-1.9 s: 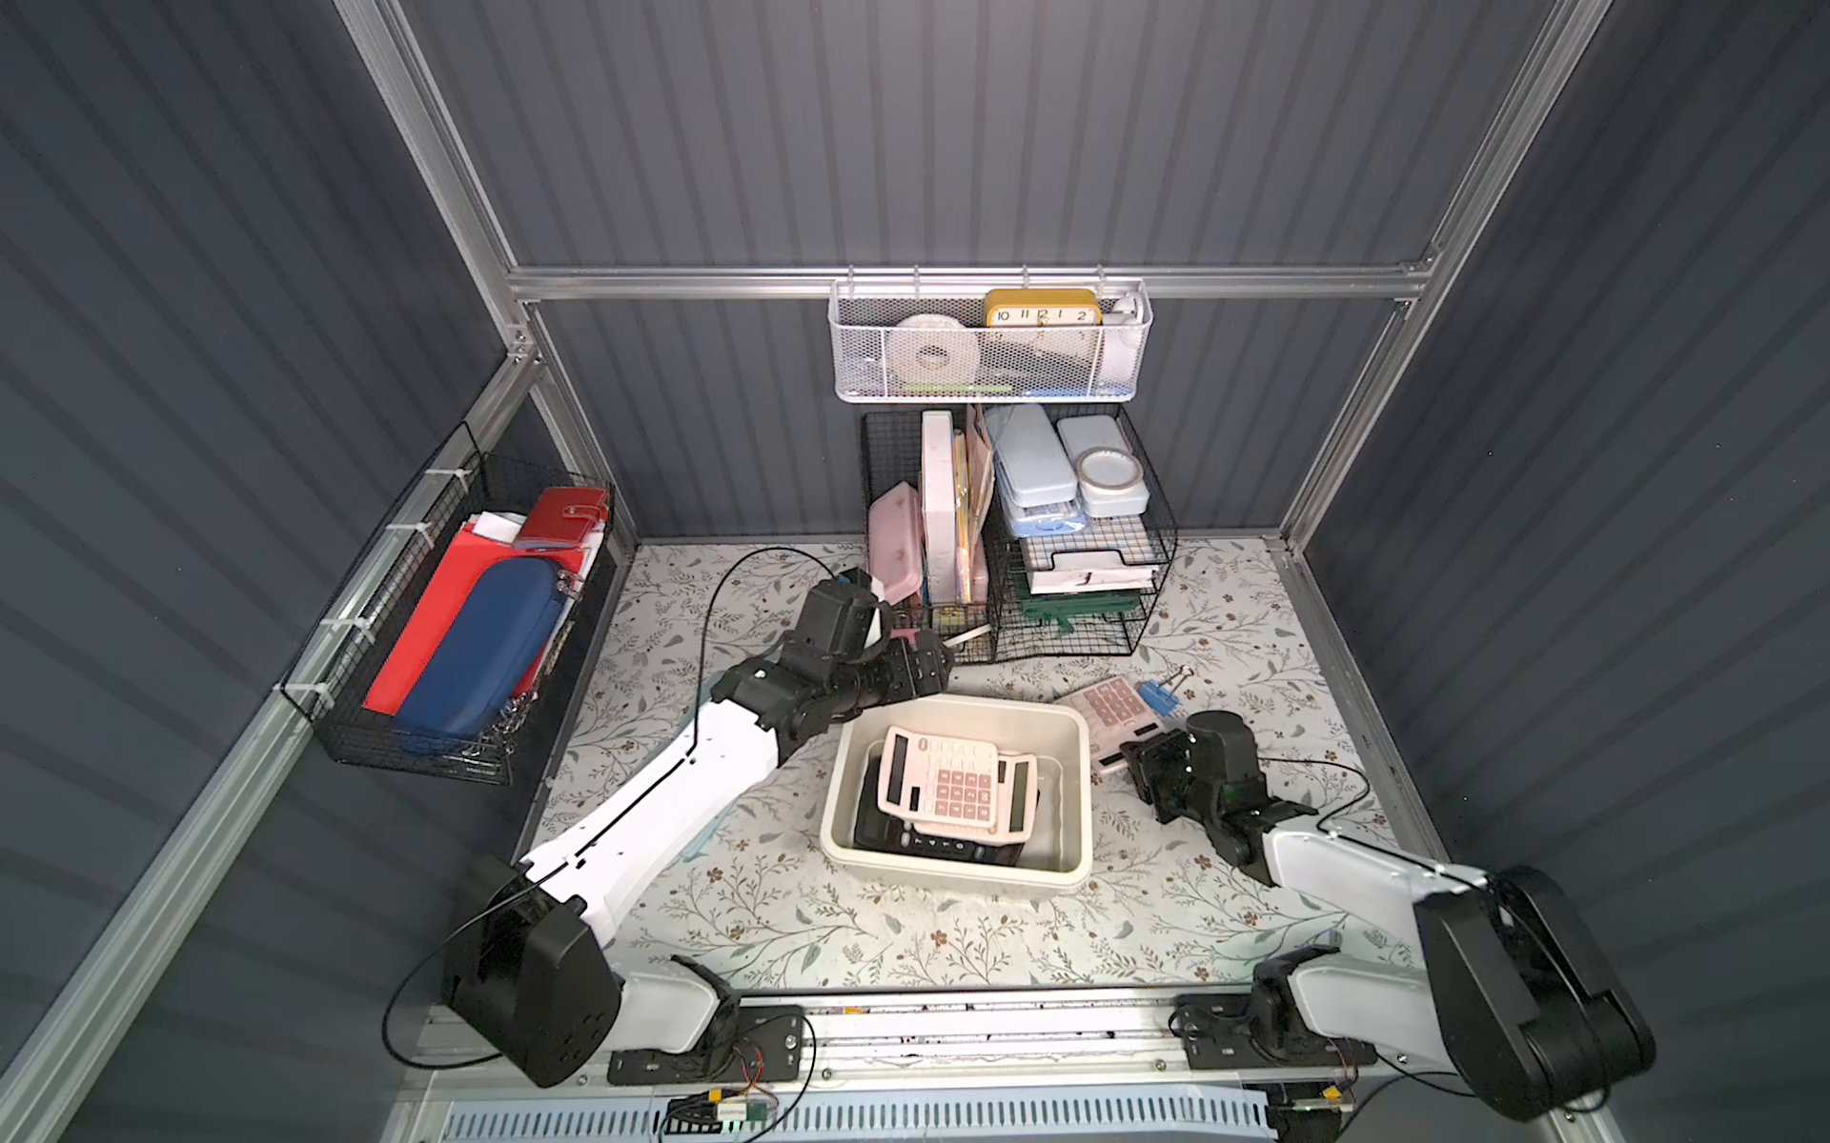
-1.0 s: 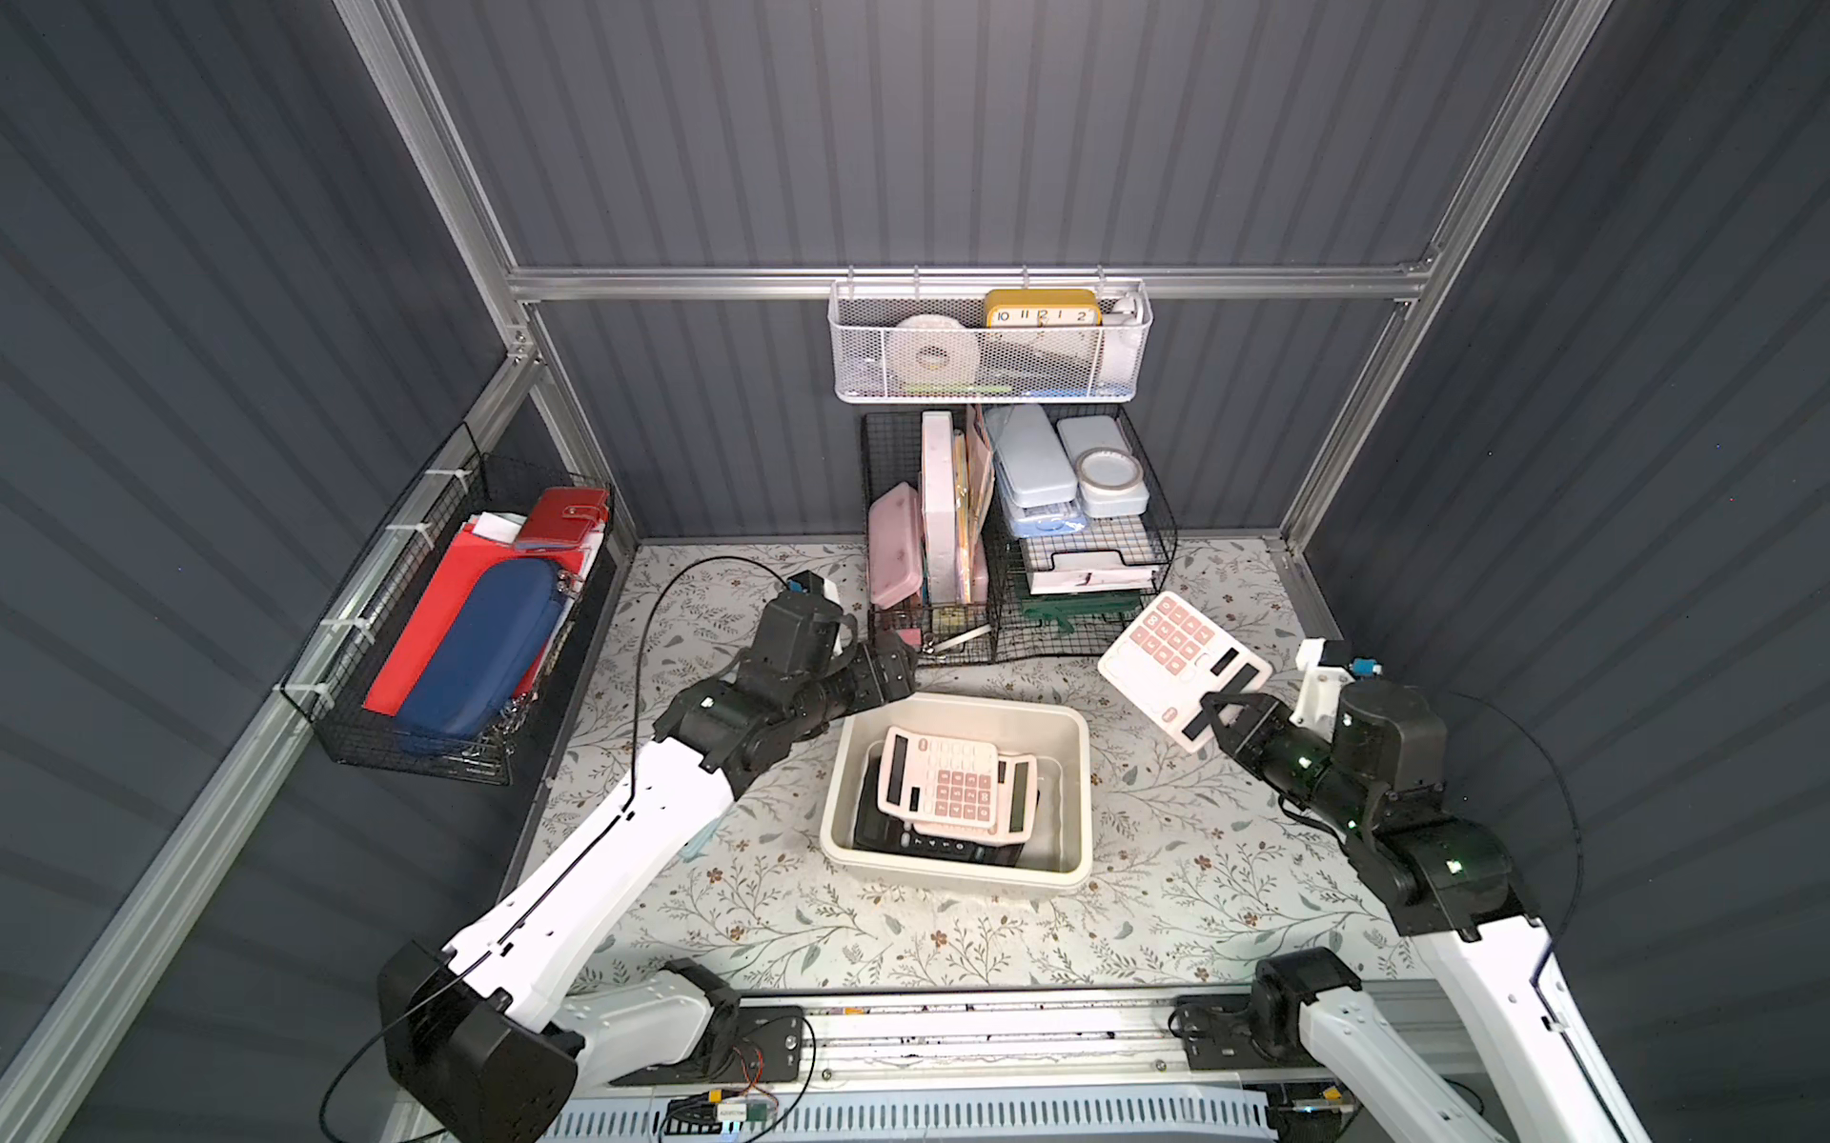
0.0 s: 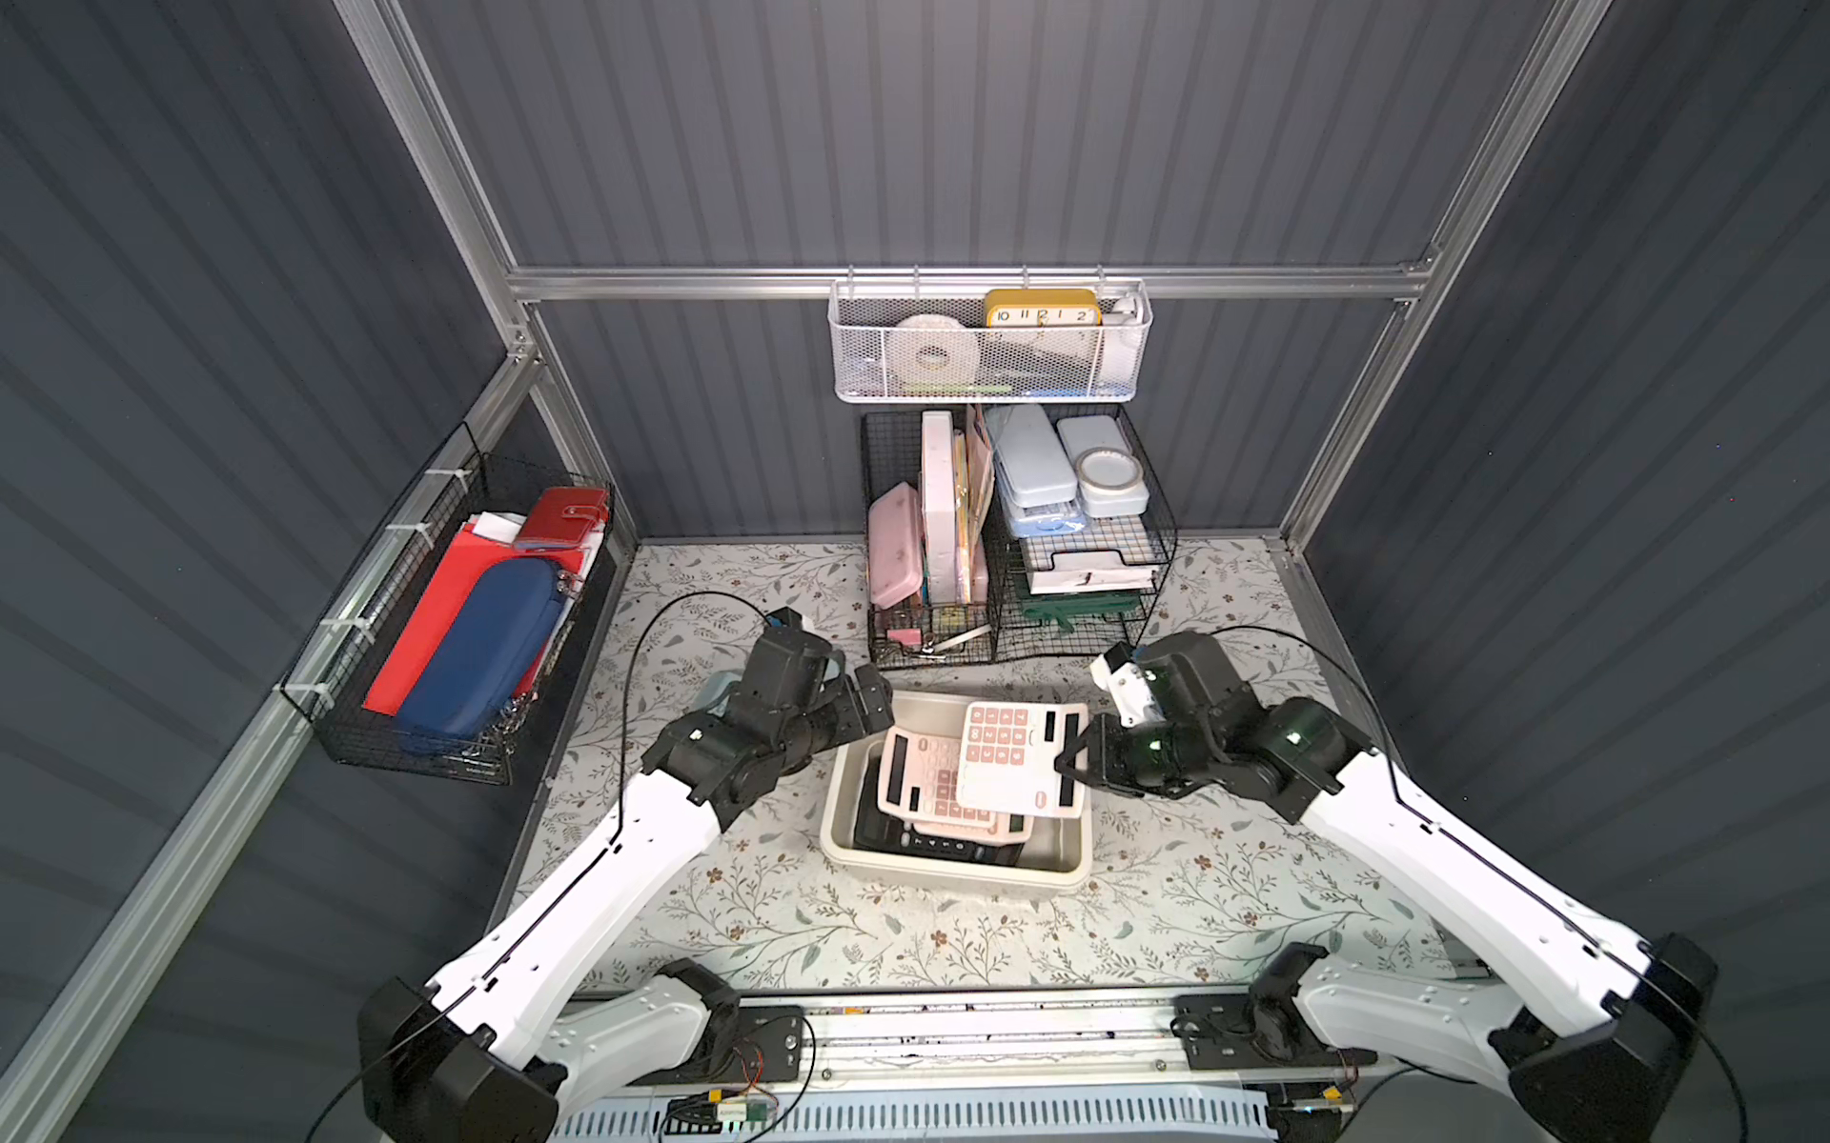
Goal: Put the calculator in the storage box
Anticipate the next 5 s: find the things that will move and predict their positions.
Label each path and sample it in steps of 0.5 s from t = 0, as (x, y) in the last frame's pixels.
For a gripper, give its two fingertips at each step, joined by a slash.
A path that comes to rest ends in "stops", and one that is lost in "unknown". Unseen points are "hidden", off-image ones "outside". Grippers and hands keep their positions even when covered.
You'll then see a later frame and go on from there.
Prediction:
pink calculator: (1021, 757) (986, 778) (1000, 777) (1020, 793) (1015, 797) (1015, 797) (1015, 797) (1082, 810) (1108, 814) stops
pink calculator: (941, 780) (924, 782) (918, 783) (918, 783) (918, 783) (918, 783) (918, 783) (977, 796) (1000, 803) stops
cream storage box: (958, 792) (958, 792) (958, 792) (958, 792) (958, 792) (958, 792) (958, 792) (1025, 804) (1056, 808) stops
robot's left gripper: (814, 707)/(883, 684) (815, 719)/(881, 695) (825, 717)/(890, 694) (824, 718)/(889, 695) (827, 722)/(891, 699) (832, 730)/(895, 707) (848, 745)/(909, 724) (913, 773)/(971, 754) (883, 726)/(942, 699) (737, 659)/(791, 618) (668, 692)/(715, 647)
robot's right gripper: (1059, 766)/(1066, 768) (1012, 790)/(1021, 790) (1034, 769)/(1043, 770) (1048, 781)/(1071, 783) (1065, 762)/(1091, 763) (1067, 768)/(1091, 769) (1085, 763)/(1133, 764) (1105, 755)/(1153, 759) (1101, 746)/(1148, 750) (991, 727)/(1033, 726) (868, 732)/(911, 727)

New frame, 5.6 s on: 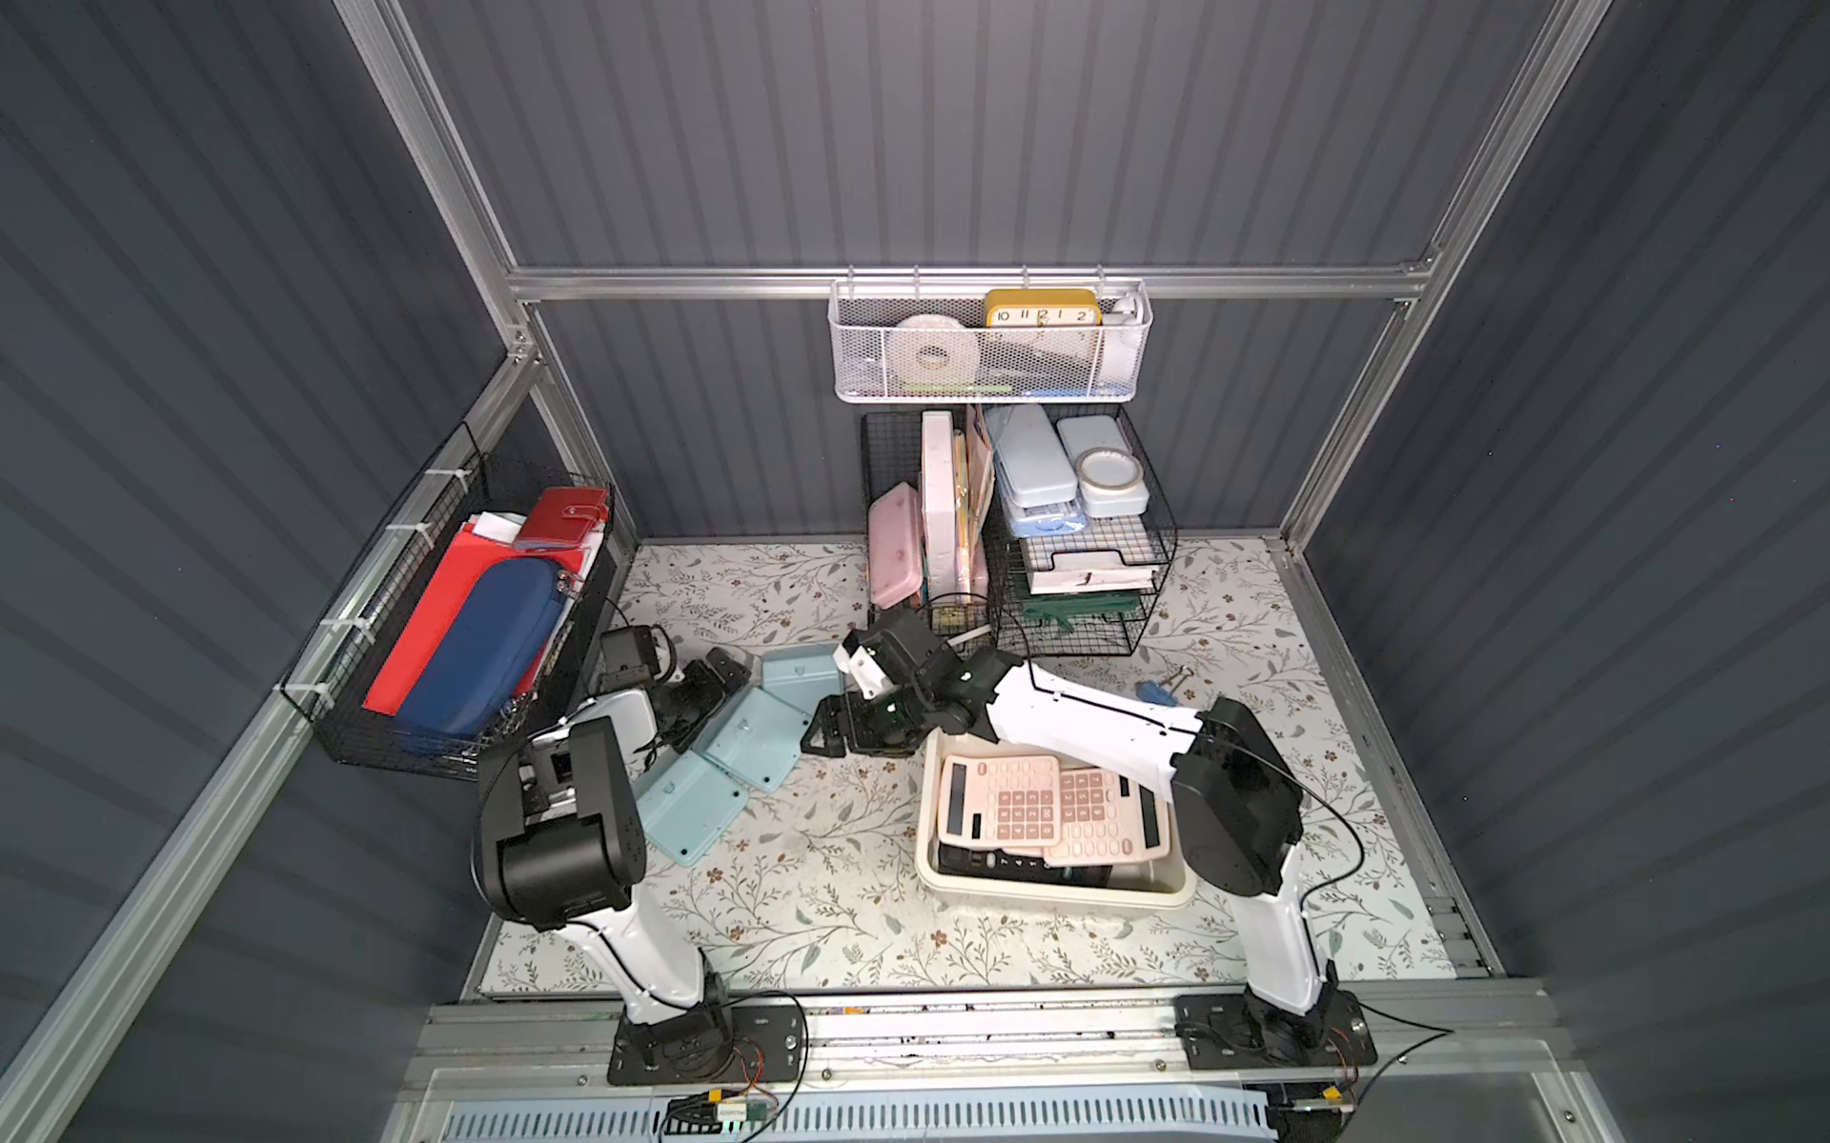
light blue calculator: (752, 737) (755, 740) (755, 740) (755, 734) (786, 717) (846, 683) (906, 686) (966, 689) (966, 669) (966, 649) (975, 649)
robot's left gripper: (707, 716)/(748, 674) (713, 714)/(753, 672) (716, 714)/(755, 674) (730, 694)/(766, 655) (722, 651)/(759, 611) (709, 607)/(753, 569) (756, 597)/(806, 567) (831, 603)/(877, 583) (896, 618)/(920, 607) (930, 624)/(934, 622) (936, 620)/(939, 618)
robot's right gripper: (802, 749)/(849, 750) (789, 750)/(836, 757) (767, 744)/(806, 755) (769, 743)/(781, 748) (797, 728)/(803, 730) (866, 704)/(872, 700) (971, 718)/(977, 710) (999, 713)/(1002, 705) (994, 684)/(994, 677) (995, 675)/(996, 669) (996, 693)/(1008, 655)

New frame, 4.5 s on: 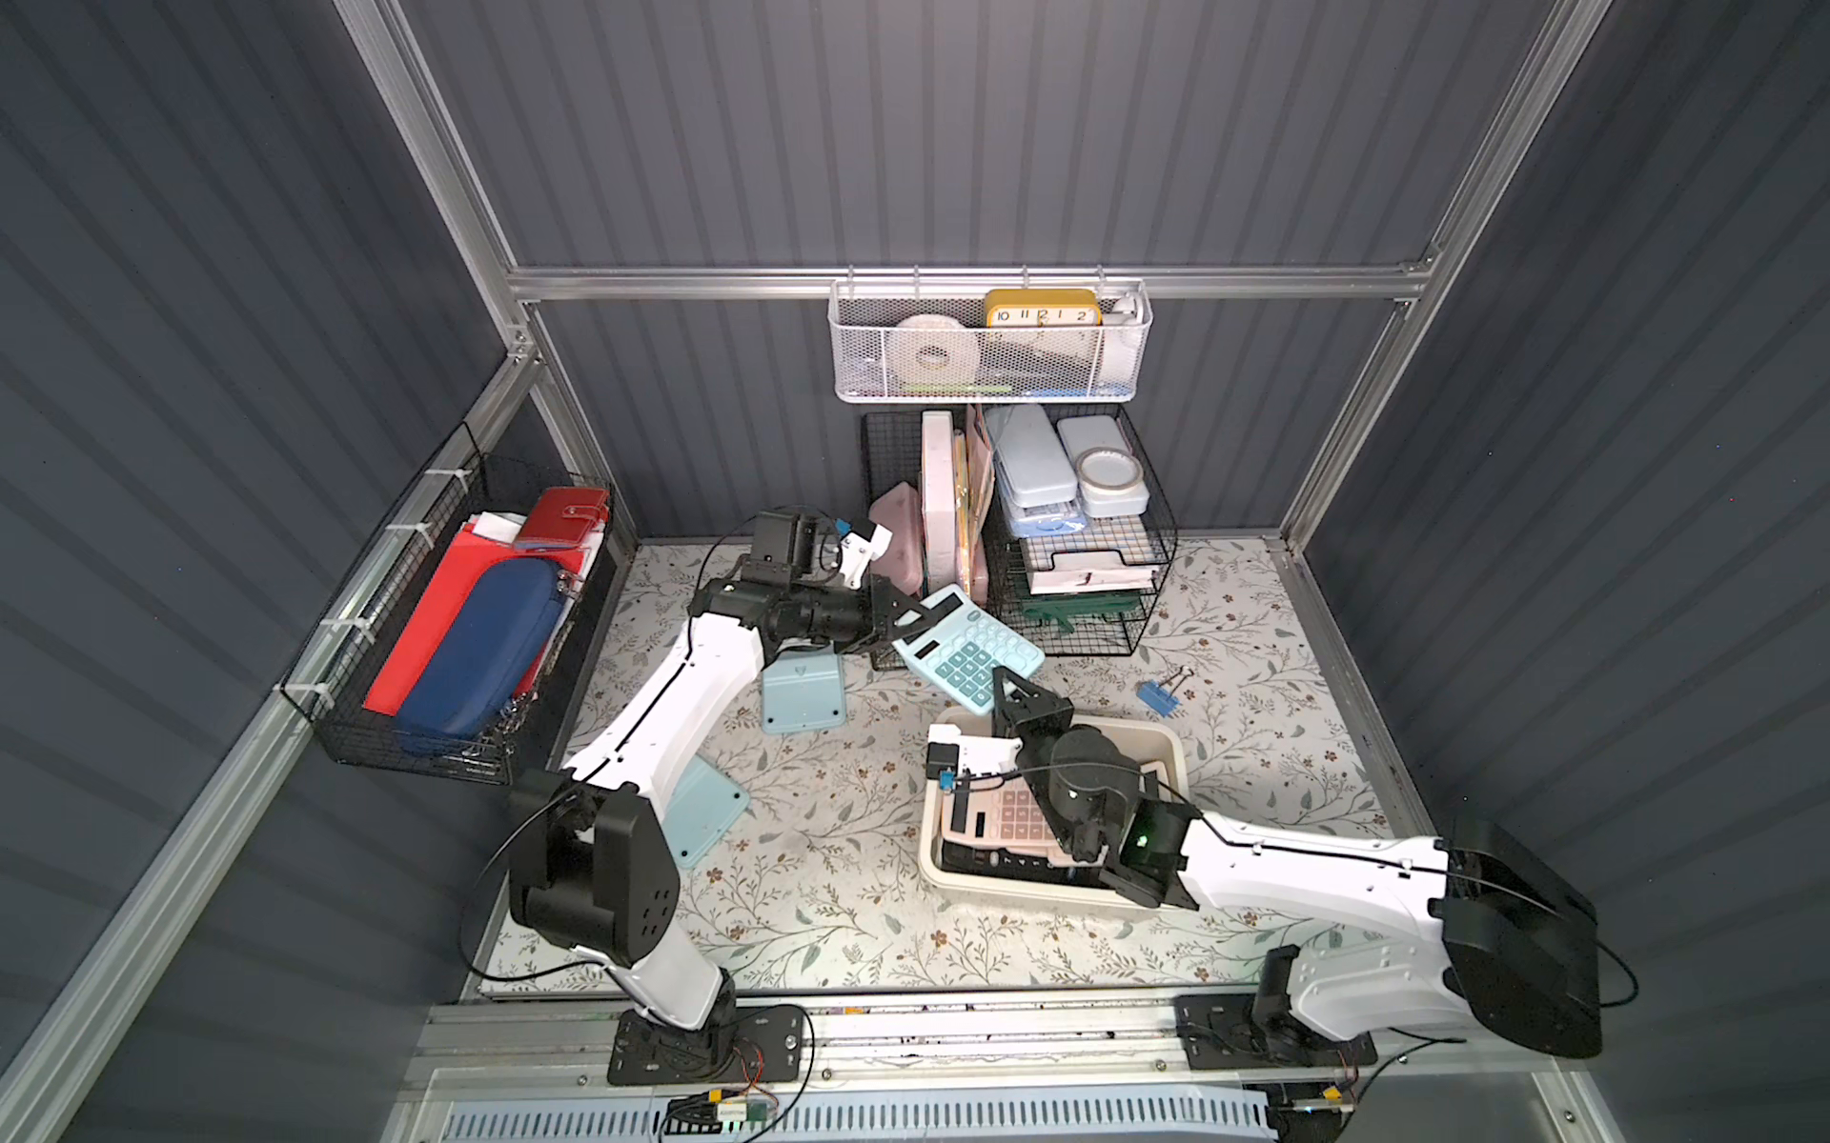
light blue calculator: (966, 649) (975, 649) (958, 617) (1049, 701) (1063, 769) (1031, 778) (1017, 783) (1022, 795) (1004, 800) stops
robot's left gripper: (930, 624)/(934, 622) (936, 620)/(939, 618) (909, 601)/(913, 599) (998, 674)/(1004, 672) (1018, 750)/(1024, 748) (982, 760)/(988, 757) (974, 762)/(980, 759) (960, 752)/(1002, 732) (905, 693)/(972, 662) (795, 632)/(856, 595) (740, 646)/(788, 606)
robot's right gripper: (995, 675)/(996, 669) (996, 693)/(1008, 655) (1050, 681)/(1113, 625) (1157, 622)/(1231, 633) (1166, 613)/(1206, 650) (1161, 611)/(1184, 653) (1166, 610)/(1189, 647) (1161, 613)/(1182, 650) (1128, 631)/(1155, 663) (1020, 645)/(1067, 657) (899, 653)/(957, 649)

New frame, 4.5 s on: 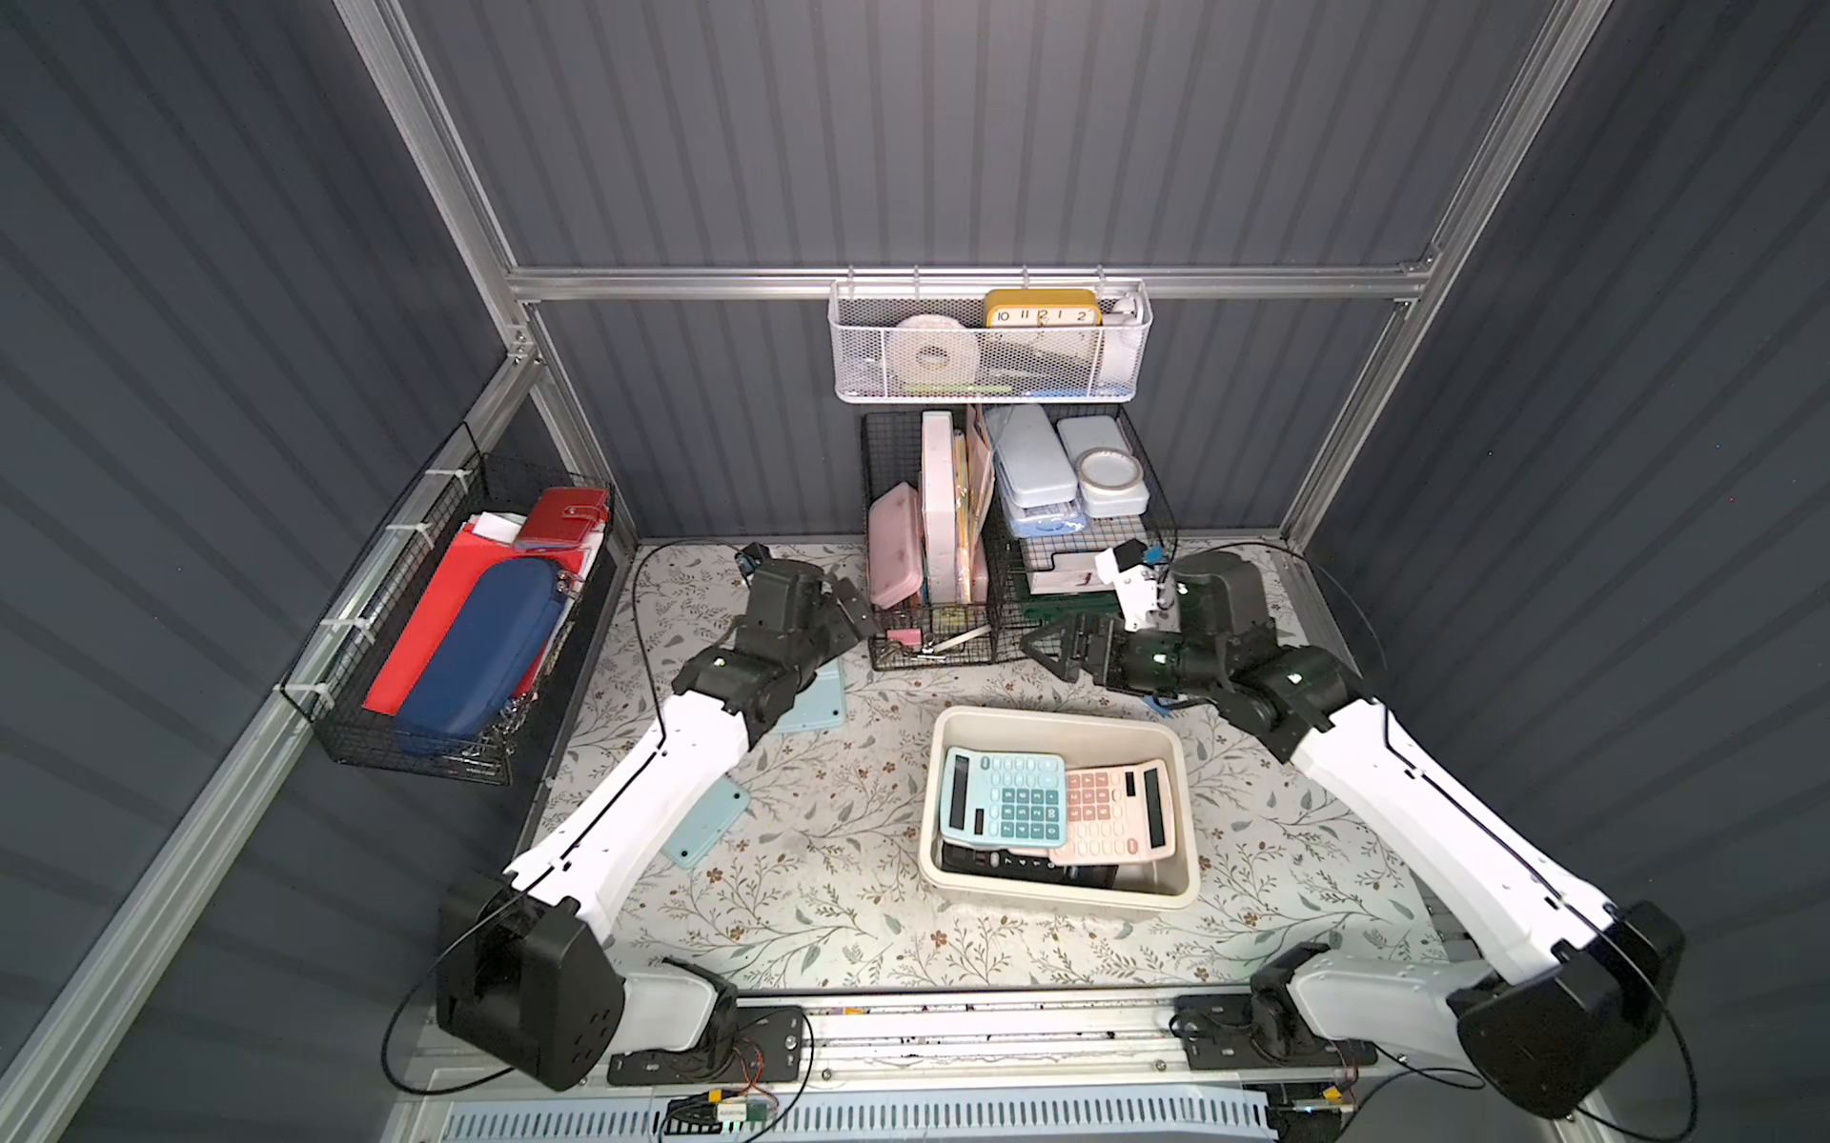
robot's left gripper: (795, 632)/(856, 595) (740, 646)/(788, 606) (721, 669)/(764, 630) (752, 681)/(791, 646) (769, 689)/(801, 658) (787, 681)/(804, 657) (790, 671)/(796, 663) (783, 674)/(787, 670) (764, 690)/(787, 668) (773, 707)/(797, 682) (801, 702)/(813, 689)
robot's right gripper: (1020, 645)/(1067, 657) (899, 653)/(957, 649) (829, 663)/(880, 654) (812, 677)/(858, 667) (806, 696)/(849, 690) (802, 702)/(841, 699) (808, 695)/(848, 691) (812, 690)/(855, 684) (826, 679)/(871, 673) (830, 701)/(873, 702) (816, 701)/(853, 706)

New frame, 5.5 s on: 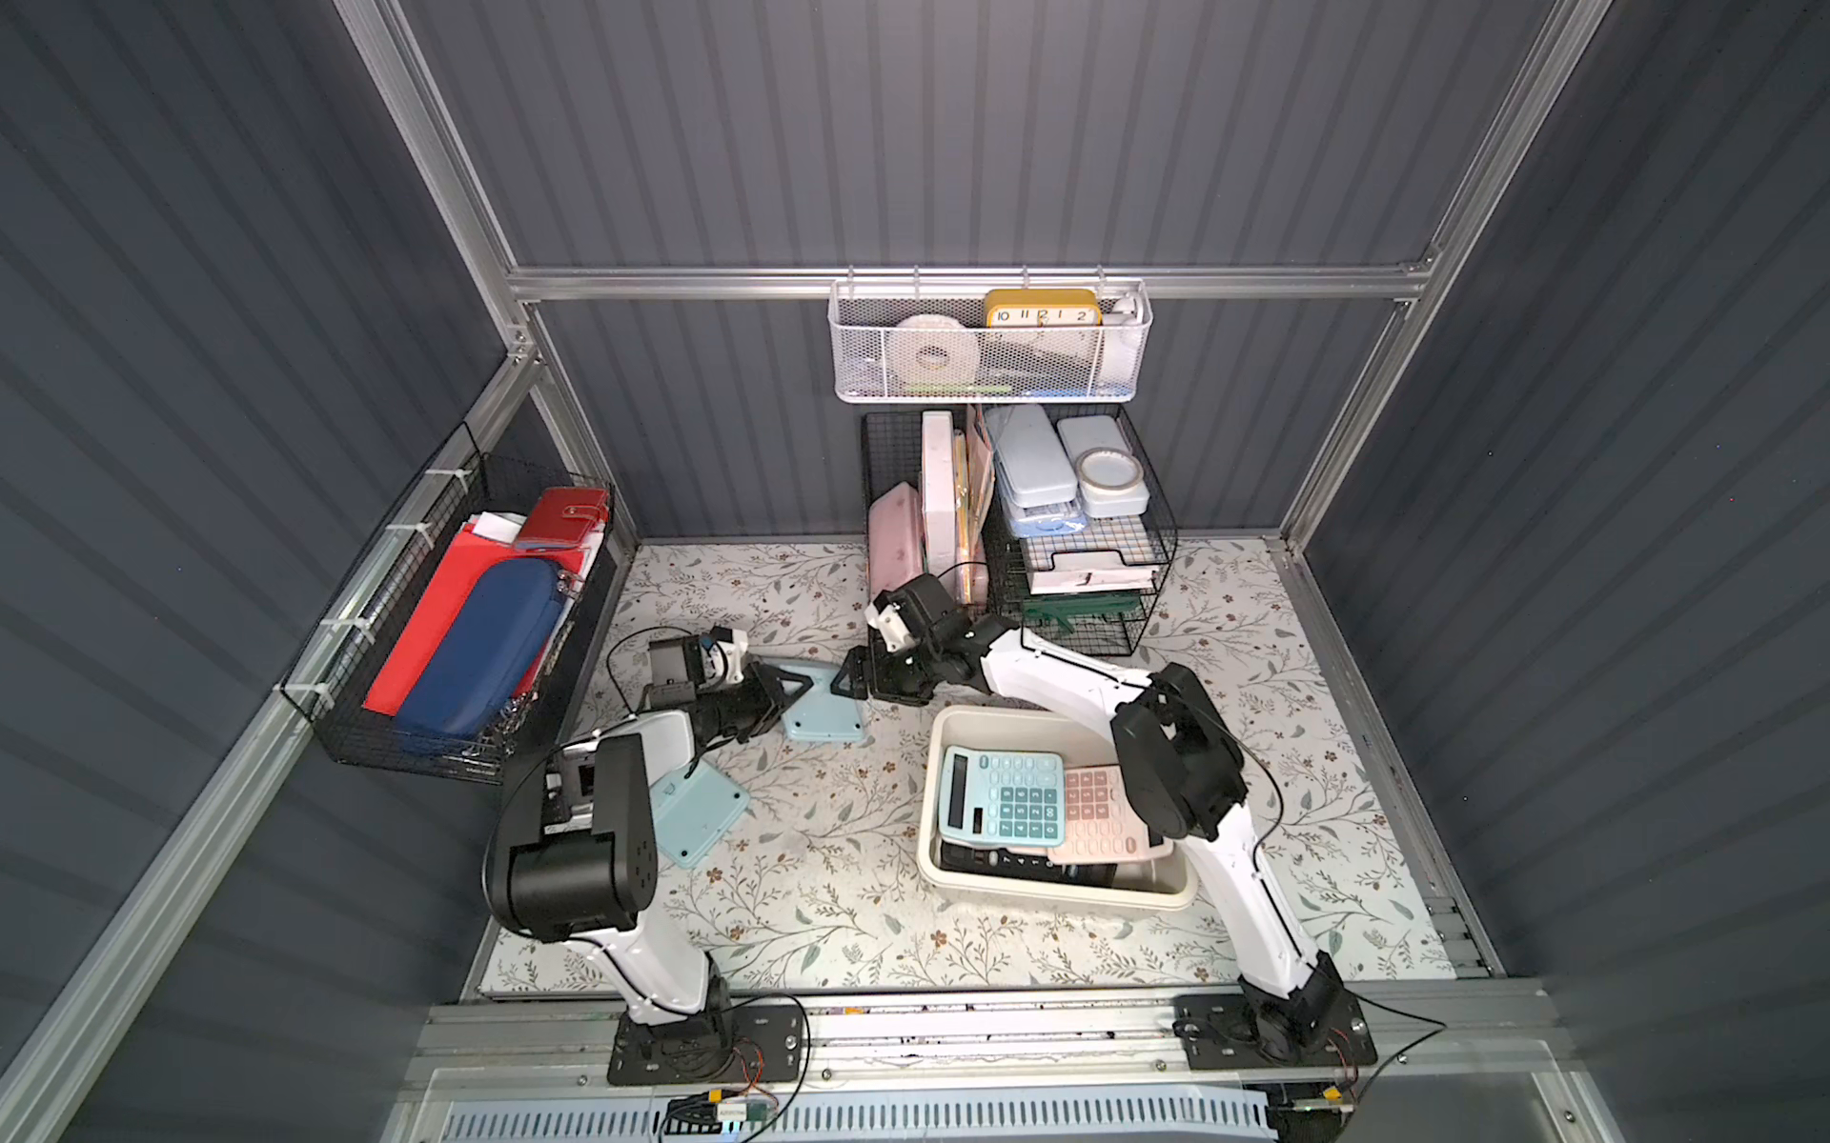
light blue calculator: (823, 703) (818, 669) (818, 634) (858, 643) (864, 646) (868, 648) (874, 656) (881, 660) (934, 640) (995, 652) (1004, 703)
robot's left gripper: (802, 692)/(809, 684) (790, 647)/(798, 639) (796, 623)/(803, 613) (839, 633)/(845, 621) (843, 638)/(849, 626) (847, 640)/(854, 628) (856, 645)/(862, 633) (849, 651)/(872, 610) (791, 600)/(831, 559) (832, 618)/(867, 603) (912, 654)/(933, 649)
robot's right gripper: (831, 690)/(871, 695) (833, 705)/(886, 677) (843, 743)/(889, 675) (860, 718)/(894, 660) (871, 692)/(907, 649) (874, 685)/(899, 655) (876, 677)/(884, 666) (886, 678)/(891, 671) (940, 667)/(948, 661) (1045, 661)/(1051, 660) (1045, 704)/(1047, 707)

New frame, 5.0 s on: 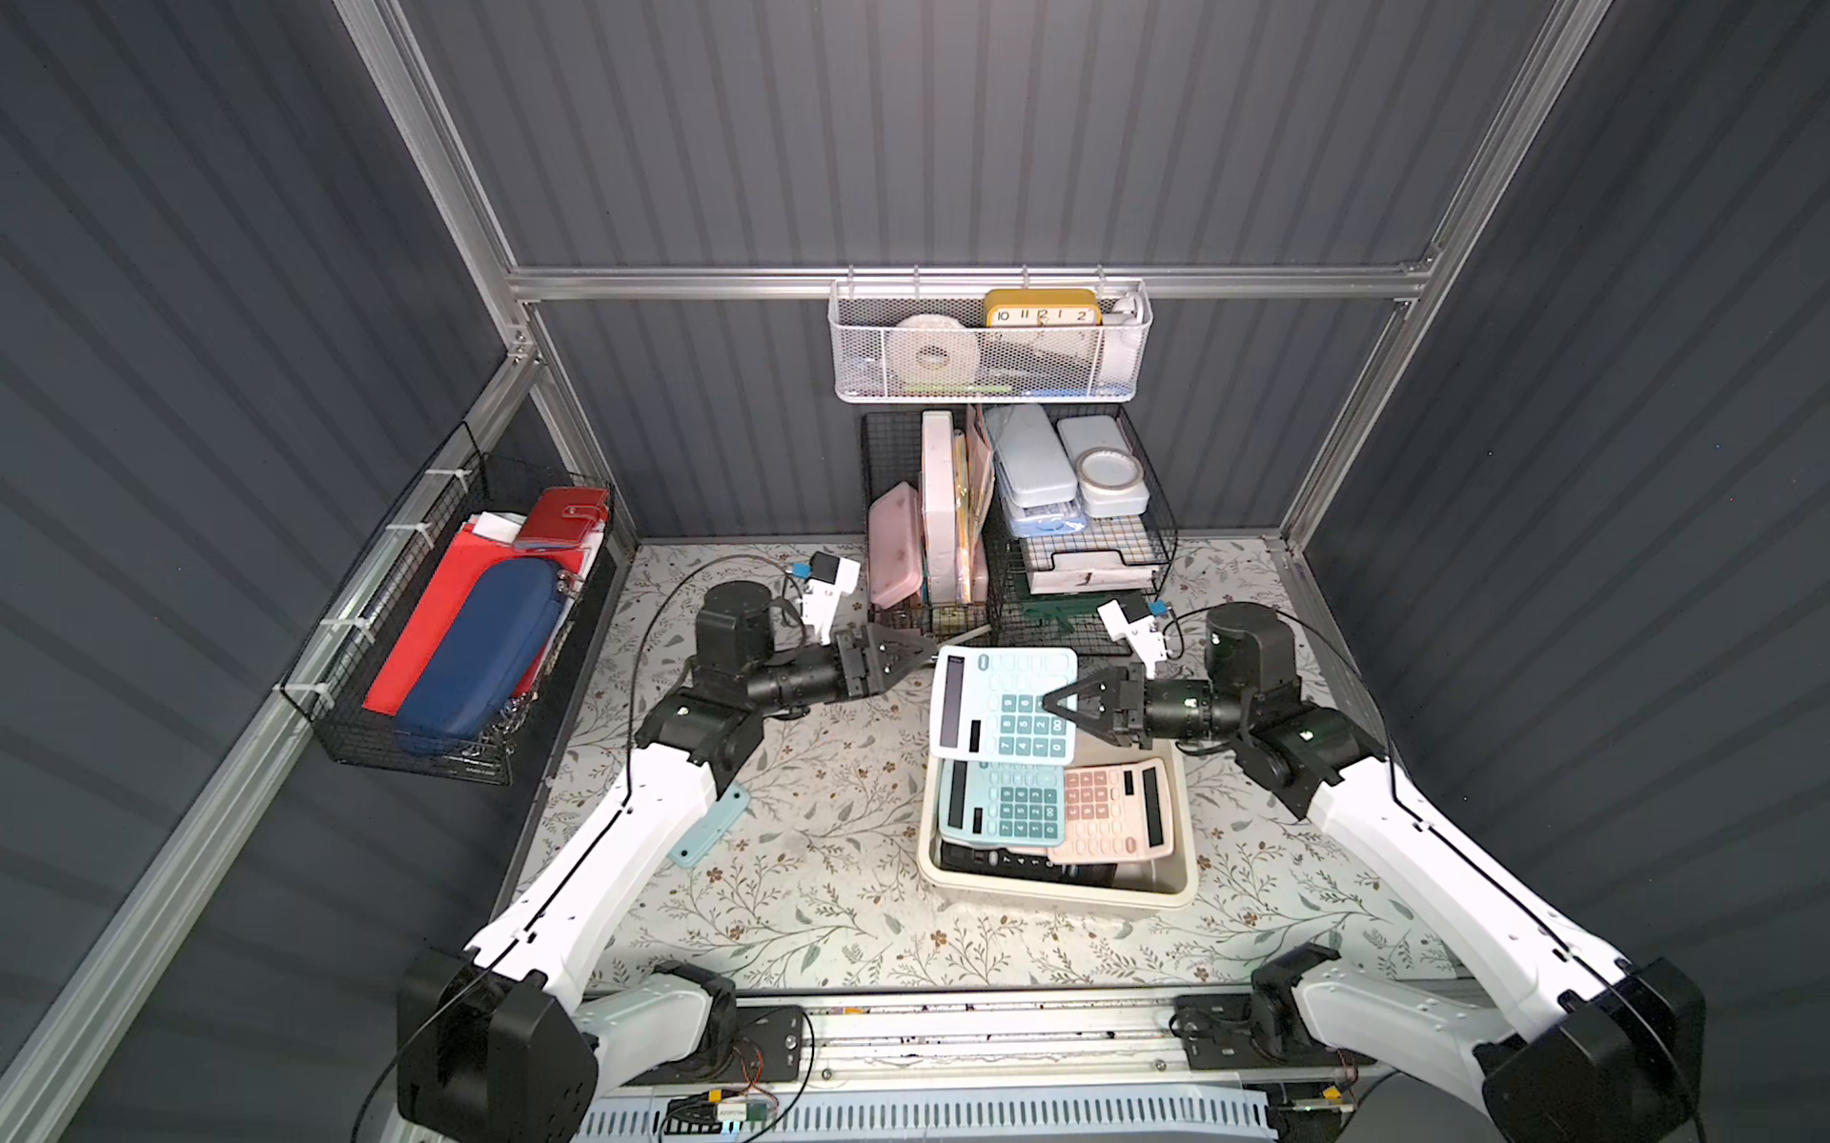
light blue calculator: (1004, 703) (1012, 714) (1013, 726) (1015, 740) (1015, 767) (1004, 775) stops
robot's left gripper: (912, 654)/(933, 649) (956, 679)/(960, 678) (959, 690)/(962, 689) (965, 703)/(969, 701) (965, 726)/(970, 725) (942, 724)/(970, 719) (858, 705)/(917, 685) (735, 722)/(788, 672) (641, 764)/(679, 699) (615, 814)/(650, 747) (619, 813)/(653, 747)
robot's right gripper: (1045, 704)/(1047, 707) (1054, 713)/(1056, 716) (1076, 720)/(1090, 730) (1106, 732)/(1144, 744) (1110, 733)/(1149, 744) (1113, 732)/(1152, 742) (1115, 734)/(1153, 742) (1095, 738)/(1129, 743) (994, 740)/(1030, 732) (926, 751)/(965, 738) (921, 751)/(961, 738)

